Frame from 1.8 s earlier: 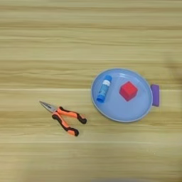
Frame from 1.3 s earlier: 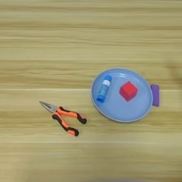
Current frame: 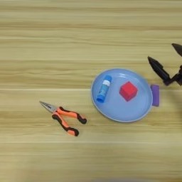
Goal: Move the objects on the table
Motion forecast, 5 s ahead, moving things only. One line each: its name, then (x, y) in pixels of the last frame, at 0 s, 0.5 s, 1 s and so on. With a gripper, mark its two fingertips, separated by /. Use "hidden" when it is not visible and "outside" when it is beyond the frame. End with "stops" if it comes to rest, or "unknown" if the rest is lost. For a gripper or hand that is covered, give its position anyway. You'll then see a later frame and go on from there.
red cube: (129, 91) (129, 91) (129, 91) (130, 90) (131, 89) (135, 85) (150, 68) (160, 60) (164, 65) (167, 70) (169, 73)
blue glue stick: (104, 89) (104, 89) (104, 89) (109, 90) (115, 90) (118, 91) (113, 92) (110, 92) (107, 92) (105, 92) (104, 92)
black robot gripper: (148, 57)/(172, 44) (130, 80)/(149, 63) (120, 90)/(137, 73) (120, 92)/(136, 77) (122, 92)/(136, 80) (127, 89)/(140, 80) (141, 71)/(155, 64) (149, 58)/(165, 52) (147, 54)/(166, 46) (145, 49)/(167, 40) (135, 48)/(158, 37)

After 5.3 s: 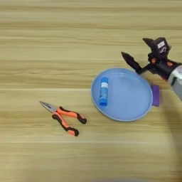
blue glue stick: (104, 92) (104, 92) (104, 92) (109, 91) (114, 91) (113, 91) (115, 85) (132, 63) (150, 64) (150, 69) (148, 71)
black robot gripper: (121, 52)/(143, 39) (104, 77)/(122, 62) (94, 89)/(112, 74) (99, 96)/(116, 80) (101, 97)/(115, 83) (104, 94)/(114, 85) (109, 87)/(116, 81) (126, 65)/(134, 61) (144, 65)/(153, 62) (143, 69)/(152, 65) (135, 70)/(147, 63)

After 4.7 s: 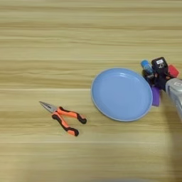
blue glue stick: (150, 71) (148, 72) (146, 73) stops
light blue plate: (122, 94) (122, 94) (122, 94) (122, 94) (123, 96) (124, 103) (125, 113) (126, 120) (127, 122) (127, 122) (128, 122)
black robot gripper: (143, 71)/(152, 67) (130, 69)/(144, 60) (117, 67)/(135, 54) (114, 83)/(128, 66) (114, 108)/(124, 86) (115, 124)/(121, 98) (119, 139)/(121, 109) (122, 148)/(121, 117) (115, 135)/(115, 103) (95, 120)/(100, 90) (81, 120)/(89, 92)

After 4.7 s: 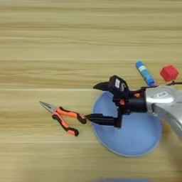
light blue plate: (127, 122) (129, 121) (132, 120) (135, 119) (136, 122) (138, 124) (139, 126) stops
purple rectangular block: (155, 95) (158, 94) (161, 94) (164, 93) (164, 93) (164, 93) (164, 93) hidden hidden hidden hidden
orange and black pliers: (64, 118) (64, 118) (64, 117) (64, 117) (70, 104) (76, 91) (86, 77) (104, 64) (113, 66) (114, 67) (114, 67)
black robot gripper: (84, 117)/(93, 88) (79, 122)/(87, 96) (73, 127)/(80, 104) (67, 132)/(74, 112) (72, 118)/(80, 100) (76, 104)/(86, 89) (84, 88)/(95, 76) (100, 73)/(112, 64) (107, 74)/(119, 65) (107, 74)/(120, 64) (106, 67)/(122, 55)

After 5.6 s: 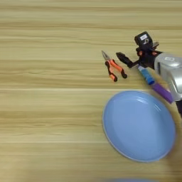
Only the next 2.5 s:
red cube: hidden (169, 73) (169, 73) (169, 73) (169, 72) (159, 60)
black robot gripper: (116, 53)/(136, 41) (145, 52)/(166, 41) (158, 64)/(179, 55) (161, 74)/(178, 67) (163, 76)/(177, 69) (153, 64)/(166, 57)

